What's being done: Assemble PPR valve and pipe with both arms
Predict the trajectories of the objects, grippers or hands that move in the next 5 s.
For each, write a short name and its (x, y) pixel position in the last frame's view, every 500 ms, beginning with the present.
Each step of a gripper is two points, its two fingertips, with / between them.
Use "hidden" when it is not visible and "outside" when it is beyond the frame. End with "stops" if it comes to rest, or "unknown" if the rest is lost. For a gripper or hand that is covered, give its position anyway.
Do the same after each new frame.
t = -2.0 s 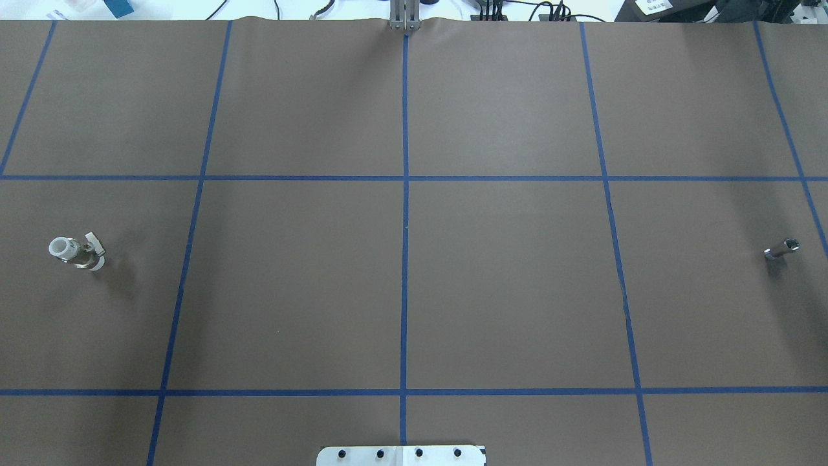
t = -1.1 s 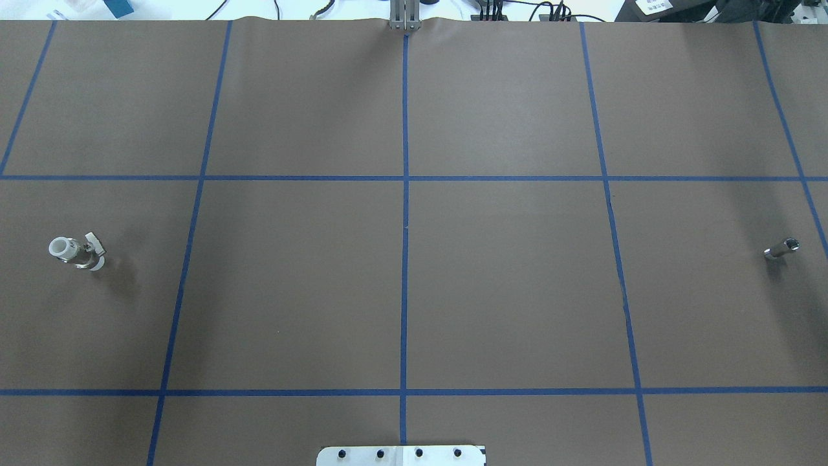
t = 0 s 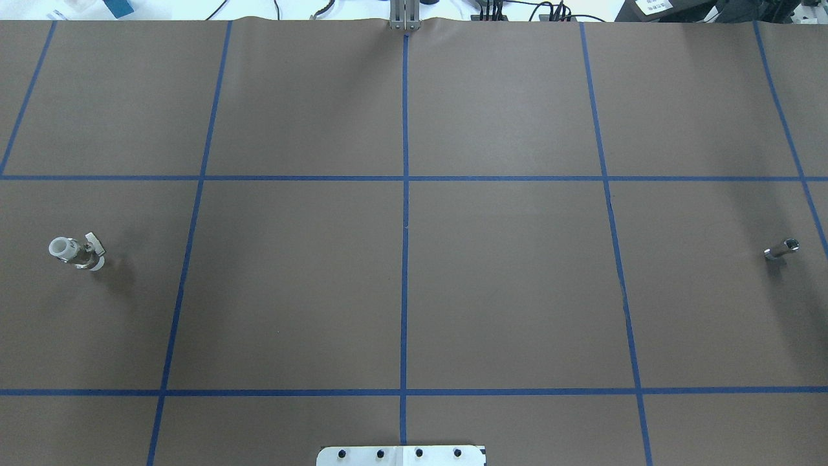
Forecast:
white PPR valve: (78, 252) (78, 252) (78, 252) (78, 252) (78, 252) (78, 252) (80, 252) (88, 247) (139, 222) (255, 212) (360, 226)
robot's left gripper: outside (3, 143)/(42, 158) (40, 184)/(83, 198) (42, 222)/(86, 238) (47, 238)/(91, 255) (56, 245)/(94, 260) (61, 251)/(96, 266) (75, 252)/(94, 260) (123, 221)/(144, 228) (240, 213)/(264, 215) (372, 230)/(396, 229)

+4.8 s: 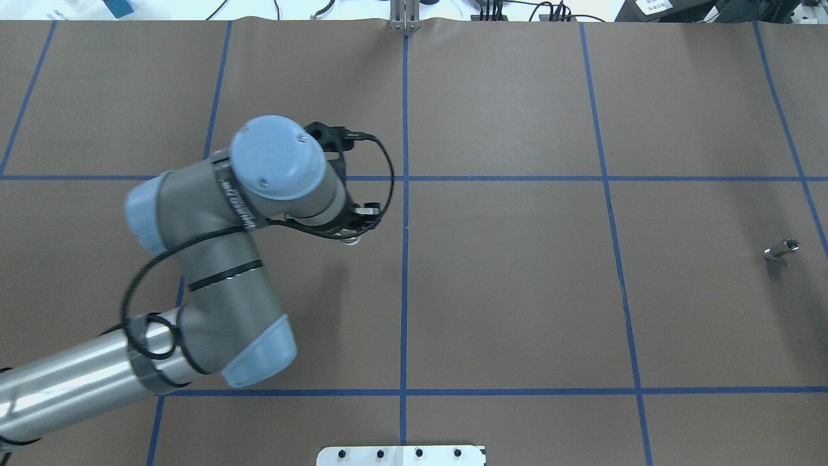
white PPR valve: (348, 227) (384, 226) (408, 226) stops
robot's left gripper: (333, 229)/(358, 228) (405, 228)/(429, 226) (400, 229)/(423, 228) (391, 230)/(426, 229) (384, 219)/(434, 219) (317, 193)/(370, 201) (129, 146)/(179, 170) outside outside outside outside
robot's right gripper: outside outside outside outside outside outside outside outside (827, 194)/outside (792, 225)/outside (774, 234)/(812, 232)

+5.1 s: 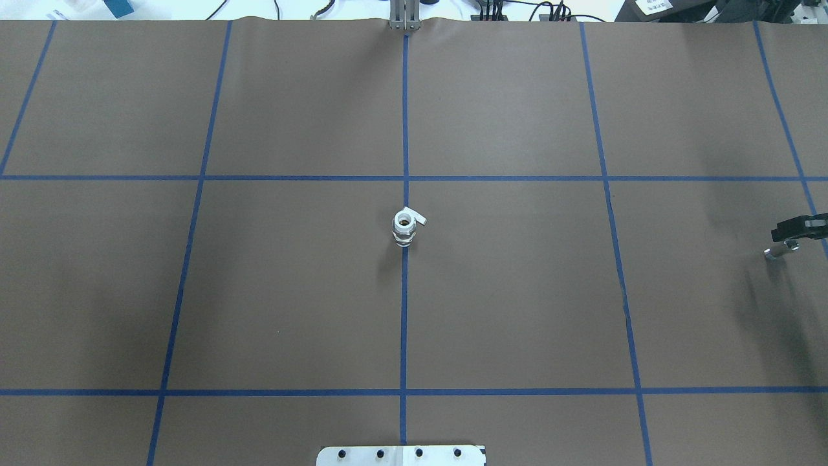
short metal pipe: (781, 249) (781, 249) (781, 248) (779, 247) (769, 235) (743, 199) (703, 159) (613, 146) (513, 160) (431, 185) (408, 201)
robot's right gripper: (771, 236)/(809, 234) (769, 243)/(803, 240) (771, 248)/(799, 246) (774, 249)/(793, 247) (765, 240)/(779, 239) (741, 204)/(755, 203) (695, 155)/(711, 156) (604, 139)/(620, 142) (507, 153)/(523, 158) (423, 173)/(437, 182) (403, 205)/(416, 214)

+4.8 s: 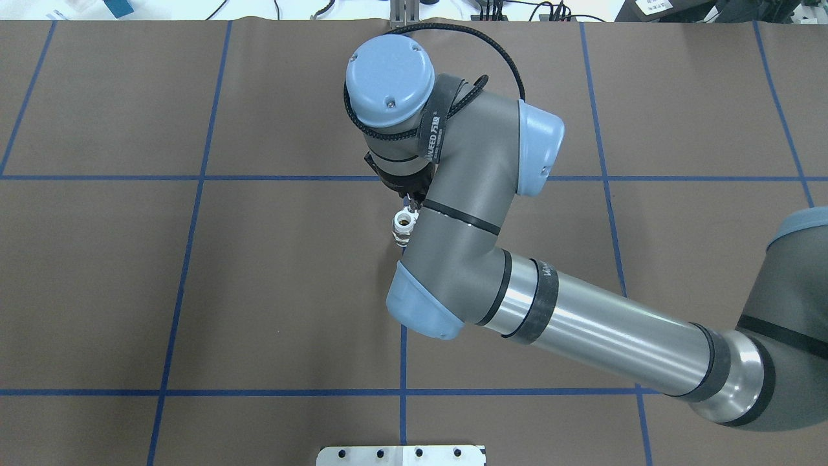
robot's right gripper: (405, 194)/(419, 203) (399, 213)/(413, 222) (399, 206)/(412, 214) (395, 204)/(408, 212) (395, 207)/(408, 215) (395, 207)/(409, 216) (378, 194)/(423, 220) (398, 136)/(449, 163) (510, 47)/(567, 71) (676, 37)/(735, 44) (819, 98)/outside

